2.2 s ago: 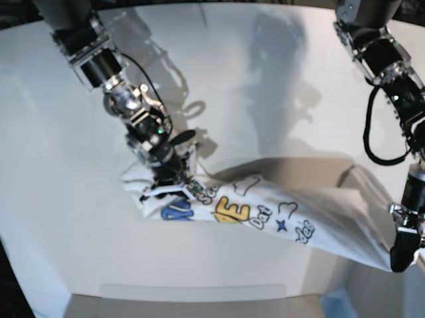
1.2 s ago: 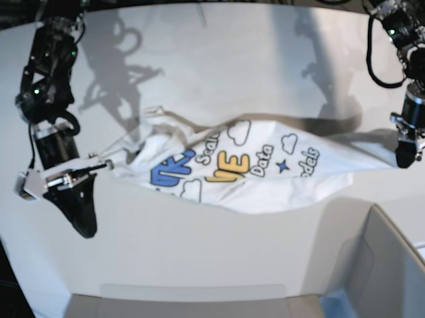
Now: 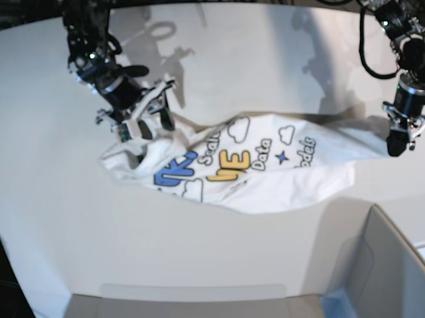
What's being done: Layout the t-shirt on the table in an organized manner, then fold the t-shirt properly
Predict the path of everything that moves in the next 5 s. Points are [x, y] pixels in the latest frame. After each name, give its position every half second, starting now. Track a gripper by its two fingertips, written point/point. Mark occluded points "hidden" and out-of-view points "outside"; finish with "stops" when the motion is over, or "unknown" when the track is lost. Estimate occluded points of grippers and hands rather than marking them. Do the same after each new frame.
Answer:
white printed t-shirt: [246, 160] [247, 160] [251, 160] [250, 158] [239, 155] [229, 150] [229, 150] [229, 149] [226, 154] [223, 172] [234, 214]
robot's left gripper: [387, 160]/[388, 160] [385, 158]/[385, 159] [383, 165]/[383, 165] [384, 165]/[384, 166] [379, 163]/[379, 164] [372, 163]/[372, 164] [372, 163]/[372, 164] [371, 160]/[371, 161] [371, 160]/[371, 161] [384, 156]/[384, 157] outside
robot's right gripper: [164, 130]/[145, 136] [163, 126]/[145, 130] [177, 120]/[175, 121] [161, 143]/[158, 144] [131, 121]/[128, 122] [146, 105]/[127, 114] [150, 107]/[132, 116] [162, 108]/[160, 109] [162, 137]/[160, 138] [126, 261]/[124, 262] outside

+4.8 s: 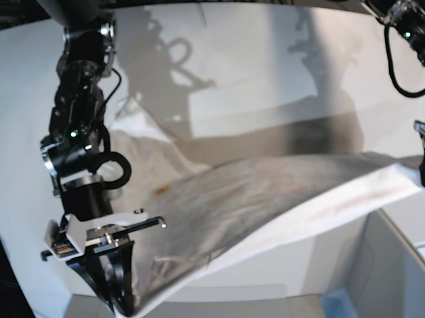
white printed t-shirt: [226, 202] [247, 232] [274, 208] [240, 177] [222, 187] [222, 187] [222, 187] [222, 187] [222, 187] [215, 172] [208, 158]
robot's left gripper: [424, 188]/[424, 188] outside outside [356, 263]/[356, 264] [334, 258]/[333, 266] [346, 225]/[345, 232] [336, 194]/[334, 201] [332, 186]/[331, 192] stops
robot's right gripper: [115, 317]/[113, 317] outside outside [92, 259]/[91, 259] [96, 271]/[79, 267] [139, 238]/[120, 237] [165, 159]/[150, 154] [156, 133]/[146, 124] [164, 145]/[155, 135] [161, 138]/[160, 137] [125, 143]/[125, 143]

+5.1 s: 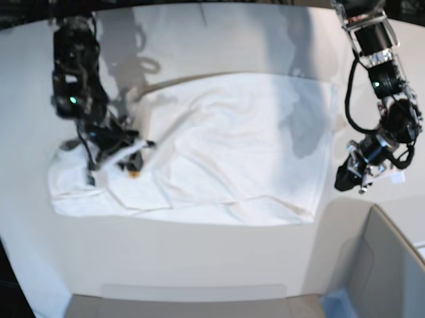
white printed t-shirt: [207, 156] [216, 158] [224, 160] stops
robot's left gripper: [332, 187]/[330, 193] [315, 183]/[313, 189] [316, 183]/[314, 190] [311, 182]/[309, 188] [311, 182]/[309, 188] [312, 183]/[310, 189] [312, 182]/[310, 189] [312, 182]/[310, 189] [312, 182]/[310, 189] [312, 183]/[310, 189] [308, 182]/[306, 189]
robot's right gripper: [134, 164]/[133, 163] [184, 183]/[165, 193] [144, 151]/[119, 151] [122, 148]/[111, 138] [142, 161]/[132, 151] [141, 161]/[141, 161] [141, 152]/[141, 152] [138, 158]/[136, 148] [153, 168]/[151, 162] [134, 138]/[117, 136] [125, 141]/[109, 150]

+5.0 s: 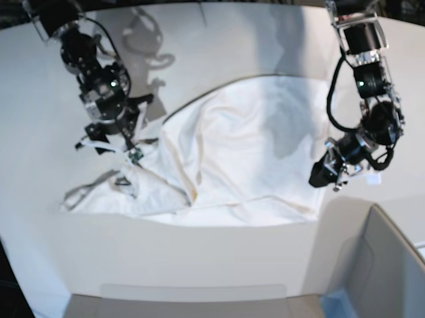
white printed t-shirt: [224, 160] [224, 160] [224, 160] [223, 159] [222, 158] [219, 157] [218, 156] [218, 156] [217, 156] [217, 156] [205, 152]
robot's left gripper: [308, 182]/[306, 189] [306, 182]/[304, 188] [305, 182]/[303, 188] [304, 181]/[303, 187] [304, 179]/[302, 186] [292, 132]/[289, 137] [312, 98]/[309, 107] [330, 90]/[325, 99] [322, 82]/[317, 91] [325, 82]/[321, 92] [312, 93]/[312, 94]
robot's right gripper: [126, 141]/[110, 150] [133, 146]/[119, 157] [152, 150]/[138, 161] [148, 157]/[138, 165] [145, 147]/[144, 148] [112, 129]/[111, 129] [111, 114]/[109, 114] [111, 116]/[110, 117] [107, 118]/[106, 119] [107, 119]/[106, 119] [91, 129]/[89, 129]

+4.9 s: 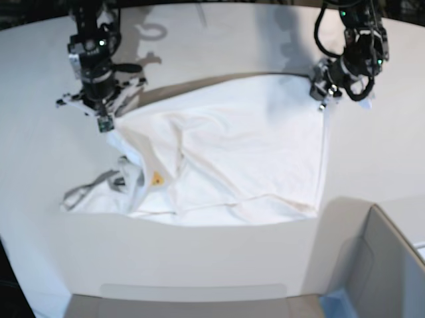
white printed t-shirt: [216, 157] [129, 123] [78, 109] [66, 109] [66, 109] [68, 110] [73, 111] [122, 138] [134, 144] [134, 144] [142, 153]
robot's left gripper: [311, 93]/[309, 95] [355, 93]/[355, 93] [346, 96]/[346, 96] [202, 94]/[201, 93] [197, 90]/[189, 91] [202, 91]/[194, 92] [220, 104]/[213, 106] [231, 107]/[225, 109] [229, 97]/[222, 99] [196, 102]/[189, 103] [219, 122]/[211, 123]
robot's right gripper: [100, 125]/[98, 125] [34, 111]/[33, 110] [43, 91]/[43, 91] [39, 100]/[38, 99] [59, 92]/[52, 87] [78, 58]/[70, 51] [120, 97]/[112, 91] [208, 181]/[196, 181] [187, 138]/[174, 138] [110, 136]/[98, 131] [63, 127]/[53, 119]

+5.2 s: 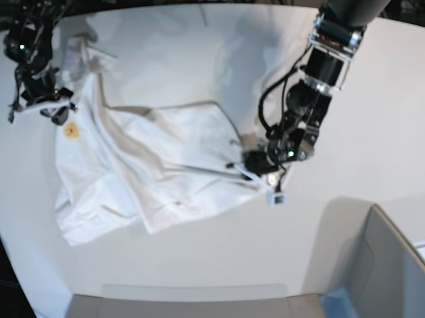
white printed t-shirt: [146, 158] [209, 154] [209, 154] [210, 154] [213, 153] [216, 153] stops
robot's left gripper: [265, 156]/[257, 157] [322, 184]/[313, 186] [313, 154]/[303, 157] [293, 122]/[282, 129] [285, 128]/[274, 135] [308, 129]/[297, 135] [324, 127]/[312, 133] [330, 120]/[319, 125] [332, 131]/[320, 136] [331, 143]/[319, 148] [334, 137]/[323, 142]
robot's right gripper: [59, 122]/[49, 114] [60, 119]/[50, 112] [76, 129]/[65, 122] [80, 134]/[69, 128] [75, 133]/[64, 127] [75, 133]/[64, 127] [75, 138]/[64, 132] [76, 129]/[65, 123] stops

